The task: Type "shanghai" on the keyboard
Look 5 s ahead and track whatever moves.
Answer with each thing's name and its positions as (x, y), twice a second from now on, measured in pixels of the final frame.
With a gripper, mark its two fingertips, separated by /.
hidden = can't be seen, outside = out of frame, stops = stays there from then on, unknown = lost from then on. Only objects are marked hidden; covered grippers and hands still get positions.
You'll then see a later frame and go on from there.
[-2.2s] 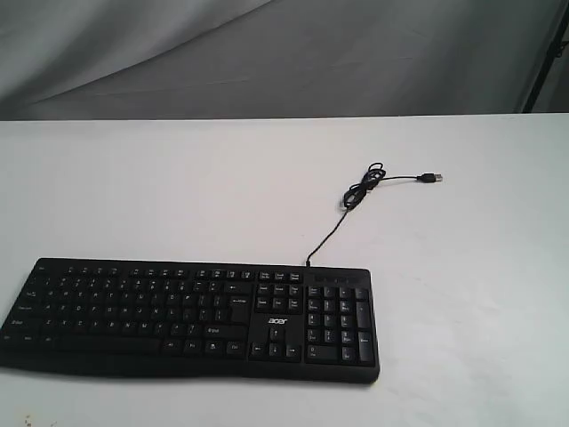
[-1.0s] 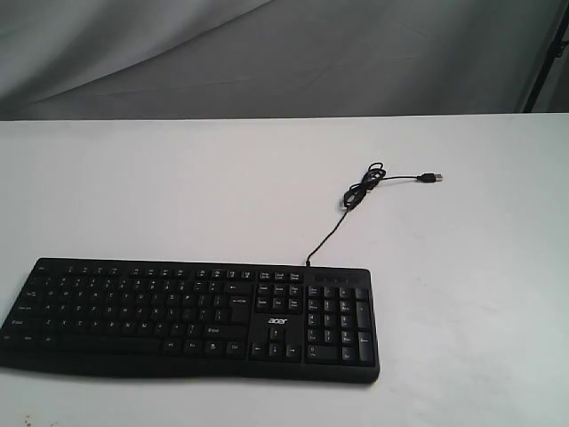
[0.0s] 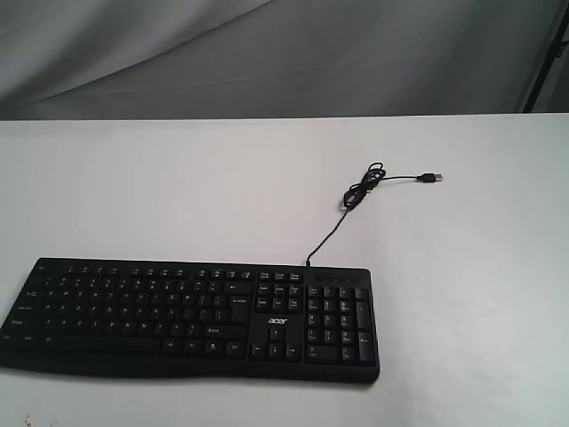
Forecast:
robot's right gripper: outside (316, 69)/(316, 69) (146, 253)/(146, 253) (67, 280)/(67, 280) (51, 298)/(51, 298) (53, 306)/(53, 306) (52, 316)/(52, 316) (53, 318)/(53, 318) (55, 320)/(55, 320) (62, 305)/(62, 305) (122, 311)/(122, 311)

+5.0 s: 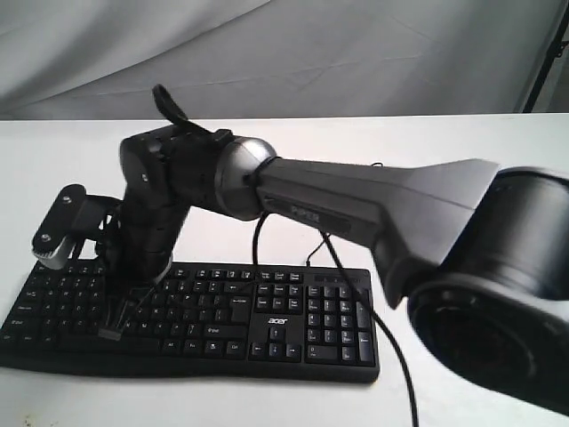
robot's right gripper: (122, 311)/(122, 311) (111, 308)/(111, 308) (116, 315)/(116, 315) (116, 315)/(116, 315) (119, 321)/(119, 321) (119, 322)/(119, 322) (45, 295)/(45, 295) (38, 312)/(38, 312) (38, 312)/(38, 312) (38, 316)/(38, 316) (44, 300)/(44, 300)

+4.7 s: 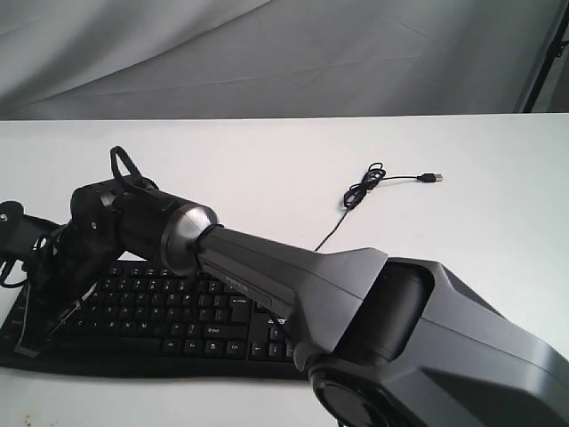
robot's right gripper: (38, 317)/(38, 317) (68, 307)/(68, 307) (106, 327)/(106, 327) (118, 334)/(118, 334) (115, 329)/(115, 329) (117, 332)/(117, 332) (118, 332)/(118, 332) (121, 332)/(121, 332) (102, 306)/(102, 306) (100, 316)/(100, 316) (102, 323)/(102, 323)

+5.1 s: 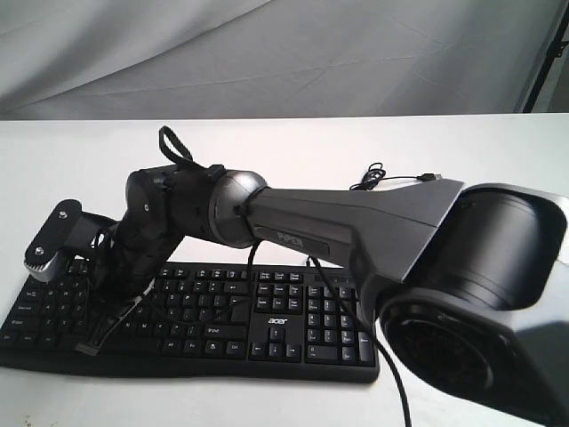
robot's right gripper: (100, 323)/(100, 323) (112, 312)/(112, 312) (114, 316)/(114, 316) (117, 321)/(117, 321) (120, 323)/(120, 323) (100, 290)/(100, 290) (29, 295)/(29, 295) (31, 309)/(31, 309) (35, 315)/(35, 315) (40, 315)/(40, 315) (104, 301)/(104, 301)

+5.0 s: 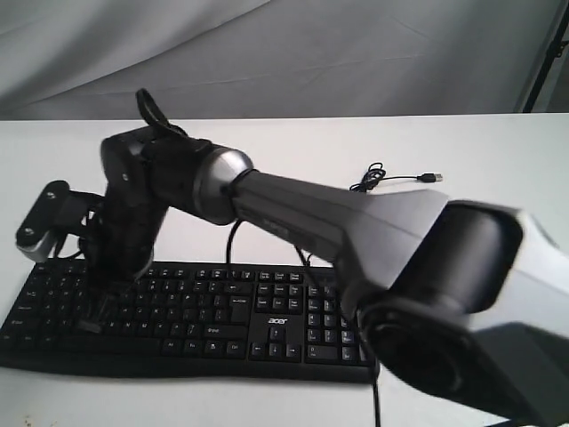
robot's right gripper: (104, 301)/(104, 301) (143, 308)/(143, 308) (154, 299)/(154, 299) (157, 307)/(157, 307) (156, 307)/(156, 307) (144, 235)/(144, 235) (189, 179)/(189, 179) (191, 147)/(191, 147) (247, 34)/(247, 34) outside outside

